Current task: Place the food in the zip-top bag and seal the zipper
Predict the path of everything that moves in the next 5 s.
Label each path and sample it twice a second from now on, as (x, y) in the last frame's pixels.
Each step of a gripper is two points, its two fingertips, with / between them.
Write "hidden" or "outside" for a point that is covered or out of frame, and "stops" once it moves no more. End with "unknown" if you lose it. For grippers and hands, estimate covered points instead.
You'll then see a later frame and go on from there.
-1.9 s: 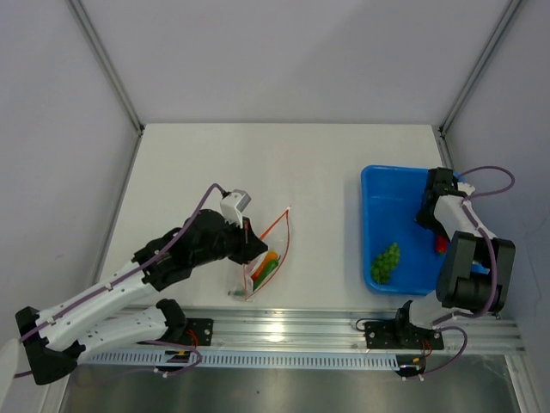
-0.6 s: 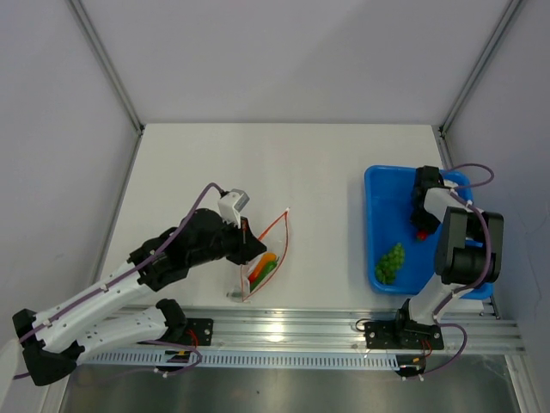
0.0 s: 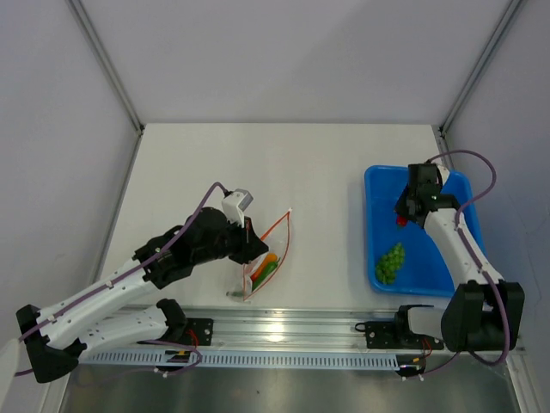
red chili pepper: (404, 201) (338, 189) (280, 206) (271, 218) (264, 230) (258, 241) (272, 249) (264, 259) (263, 264) stops
robot's right gripper: (401, 210)/(410, 215) (332, 198)/(339, 200) (274, 221)/(282, 220) (261, 228)/(270, 227) (260, 237)/(269, 236) (252, 256)/(262, 254) (254, 258)/(276, 254) (268, 246)/(290, 244) (369, 194)/(394, 209) (382, 236)/(407, 253) (381, 247)/(405, 266)

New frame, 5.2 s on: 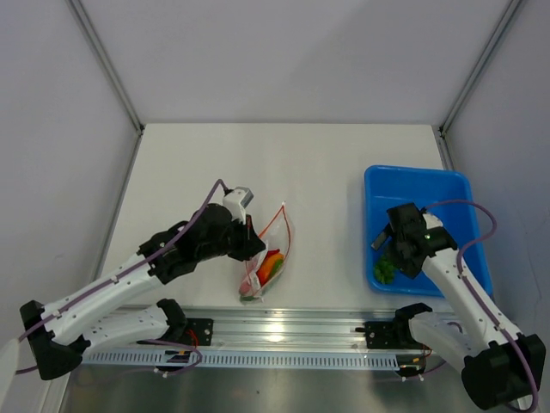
clear zip-top bag with orange zipper: (266, 256) (263, 250) (262, 250) (257, 250) (264, 246) (269, 243) (273, 243) (274, 244) (280, 245) (284, 246) (287, 249)
red chili pepper: (265, 266) (259, 261) (258, 262) (254, 260) (260, 257) (265, 253) (268, 253) (270, 255) (276, 251) (280, 253) (271, 261)
bunch of green grapes: (388, 263) (388, 263) (388, 263) (386, 262) (385, 262) (388, 239) (382, 203) (311, 192) (289, 197) (291, 208) (289, 244)
orange and green mango: (270, 268) (265, 263) (264, 263) (259, 264) (266, 259) (271, 256) (273, 256) (276, 258) (283, 254) (288, 253) (272, 259)
dark green pepper: (265, 281) (262, 278) (262, 278) (256, 278) (262, 275) (266, 272) (267, 271) (269, 272) (277, 269) (282, 268) (276, 275)
robot's left gripper: (264, 245)/(264, 245) (257, 239)/(257, 239) (259, 239)/(259, 239) (254, 241)/(254, 241) (260, 234)/(260, 234) (269, 231)/(269, 231) (273, 233)/(273, 233) (274, 235)/(274, 235) (279, 229)/(279, 229) (285, 227)/(285, 227) (289, 227)/(289, 227)
robot's right gripper: (378, 250)/(401, 268) (385, 236)/(407, 255) (381, 250)/(402, 266) (377, 257)/(394, 270) (384, 262)/(385, 262) (388, 246)/(390, 247) (384, 198)/(386, 198) (305, 191)/(306, 191) (279, 197)/(280, 197) (279, 214)/(286, 209) (278, 220)/(297, 208)

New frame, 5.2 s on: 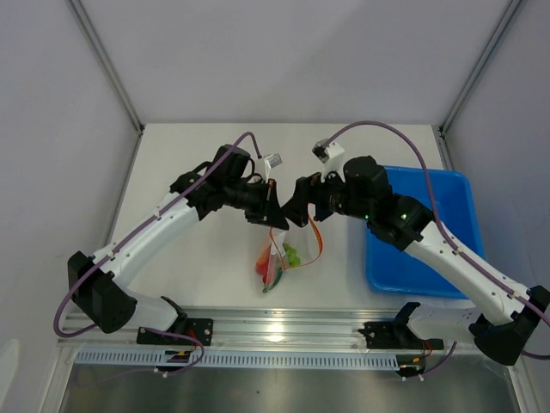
clear zip-top bag with orange zipper: (288, 250) (284, 246) (284, 245) (284, 245) (285, 235) (287, 227) (293, 231) (287, 235) (287, 235) (284, 239) (284, 254)
red chili pepper: (268, 264) (266, 263) (266, 263) (266, 263) (277, 241) (287, 222) (293, 228) (287, 230) (289, 230) (291, 236) (290, 256)
bunch of green grapes: (289, 256) (286, 256) (286, 256) (286, 256) (289, 243) (293, 232) (299, 235) (294, 238) (295, 242) (294, 252) (291, 274)
orange and green mango: (266, 261) (265, 261) (265, 261) (265, 261) (277, 244) (289, 230) (295, 234) (291, 236) (293, 236) (295, 239) (296, 259)
dark green pepper: (274, 277) (272, 278) (272, 278) (272, 278) hidden hidden hidden hidden hidden (294, 261) (292, 281)
robot's left gripper: (288, 227)/(288, 227) (284, 230)/(284, 230) (284, 230)/(284, 230) (285, 230)/(285, 230) (285, 230)/(285, 230) (270, 217)/(286, 226) (277, 194)/(303, 212) (286, 196)/(313, 214) (292, 218)/(302, 225) (292, 229)/(292, 229) (291, 247)/(291, 247)
robot's right gripper: (281, 210)/(302, 198) (325, 189)/(338, 187) (306, 200)/(320, 207) (302, 204)/(311, 212) (299, 207)/(300, 208) (299, 185)/(300, 185) (308, 191)/(308, 192) (303, 193)/(304, 193) (307, 193)/(307, 193) (306, 178)/(320, 205) (320, 203)/(337, 206)

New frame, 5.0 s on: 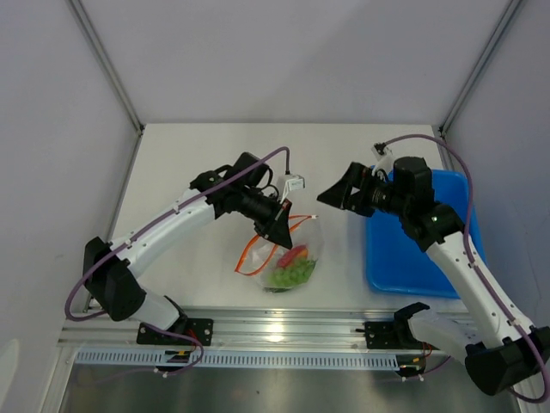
clear zip-top bag with orange zipper: (284, 254) (283, 253) (285, 256) (283, 253) (285, 247) (286, 239) (290, 243) (288, 250) stops
red chili pepper: (290, 256) (290, 256) (292, 260) (294, 256) (296, 248) (292, 239) (297, 242) (295, 250) stops
bunch of green grapes: (291, 274) (290, 271) (292, 278) (293, 273) (292, 264) (293, 255) (297, 256) (294, 267) stops
orange and green mango: (296, 259) (295, 257) (298, 262) (300, 259) (304, 252) (303, 240) (306, 240) (304, 252) stops
dark green pepper: (292, 281) (291, 276) (293, 285) (296, 279) (300, 269) (301, 258) (304, 259) (302, 269) stops
robot's left gripper: (292, 246)/(292, 246) (292, 248)/(292, 248) (293, 250)/(293, 250) (293, 250)/(293, 250) (289, 230)/(299, 238) (293, 222)/(301, 231) (299, 236)/(299, 236) (300, 238)/(300, 238) (299, 219)/(304, 225) (302, 215)/(304, 220) (302, 216)/(304, 220)
robot's right gripper: (319, 197)/(337, 202) (318, 223)/(325, 216) (310, 218)/(312, 214) (309, 222)/(309, 222) (307, 219)/(307, 219) (306, 209)/(306, 209) (307, 215)/(309, 215) (310, 222)/(310, 222) (304, 231)/(304, 231) (301, 230)/(301, 230) (299, 228)/(299, 228)

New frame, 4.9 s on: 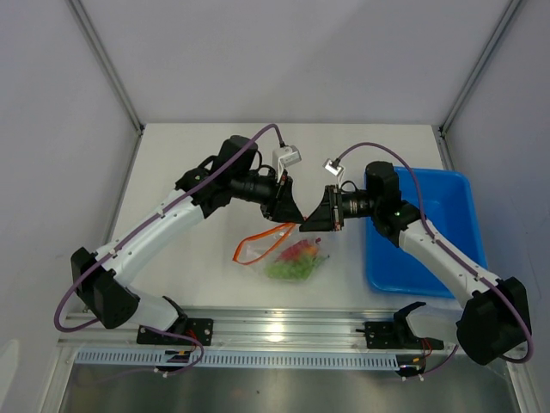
clear zip-top bag with orange zipper: (285, 253) (284, 253) (284, 253) (286, 254) (288, 259) (290, 264) (290, 264) (290, 263) (289, 261) (292, 257) (302, 251)
red chili pepper: (295, 250) (294, 250) (294, 250) (296, 250) (296, 252) (294, 255) (294, 256) (295, 255) (296, 251) (301, 245) (311, 239)
bunch of green grapes: (291, 268) (291, 267) (291, 267) (292, 268) (295, 269) (298, 270) (299, 270) (298, 270) (298, 270) (301, 264) (312, 257)
orange and green mango: (304, 253) (303, 252) (303, 252) (305, 253) (305, 252) (302, 255) (302, 256) (302, 255) (304, 253) (307, 247) (316, 241)
dark green pepper: (302, 268) (302, 268) (302, 268) (303, 269) (304, 268) (305, 268) (305, 268) (305, 269) (305, 268) (308, 264) (317, 257)
robot's left gripper: (302, 216)/(304, 220) (301, 217)/(303, 218) (301, 220)/(301, 221) (301, 223)/(301, 223) (302, 228)/(302, 228) (299, 237)/(299, 237) (300, 236)/(300, 236) (300, 236)/(300, 236) (300, 236)/(300, 236) (302, 229)/(302, 229) (302, 233)/(302, 234)
robot's right gripper: (299, 228)/(299, 228) (297, 227)/(297, 227) (297, 227)/(297, 227) (298, 228)/(298, 228) (305, 223)/(305, 223) (308, 222)/(308, 222) (307, 233)/(308, 230) (301, 238)/(301, 237) (299, 236)/(299, 236) (302, 225)/(302, 225) (308, 217)/(308, 217)

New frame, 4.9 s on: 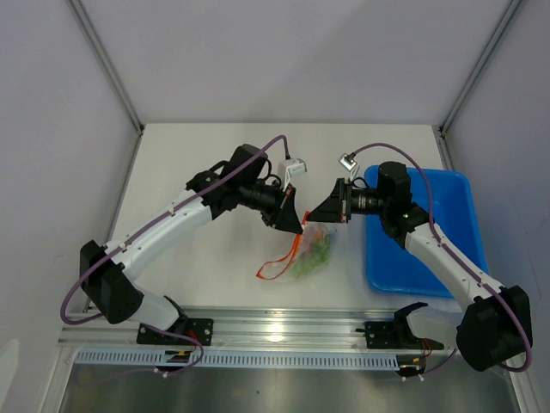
robot's left gripper: (302, 232)/(302, 232) (297, 238)/(303, 244) (299, 243)/(299, 243) (296, 238)/(296, 238) (294, 242)/(294, 242) (294, 244)/(294, 244) (294, 244)/(294, 244) (289, 235)/(296, 244) (289, 219)/(294, 225) (297, 223)/(299, 226) (299, 224)/(299, 225)

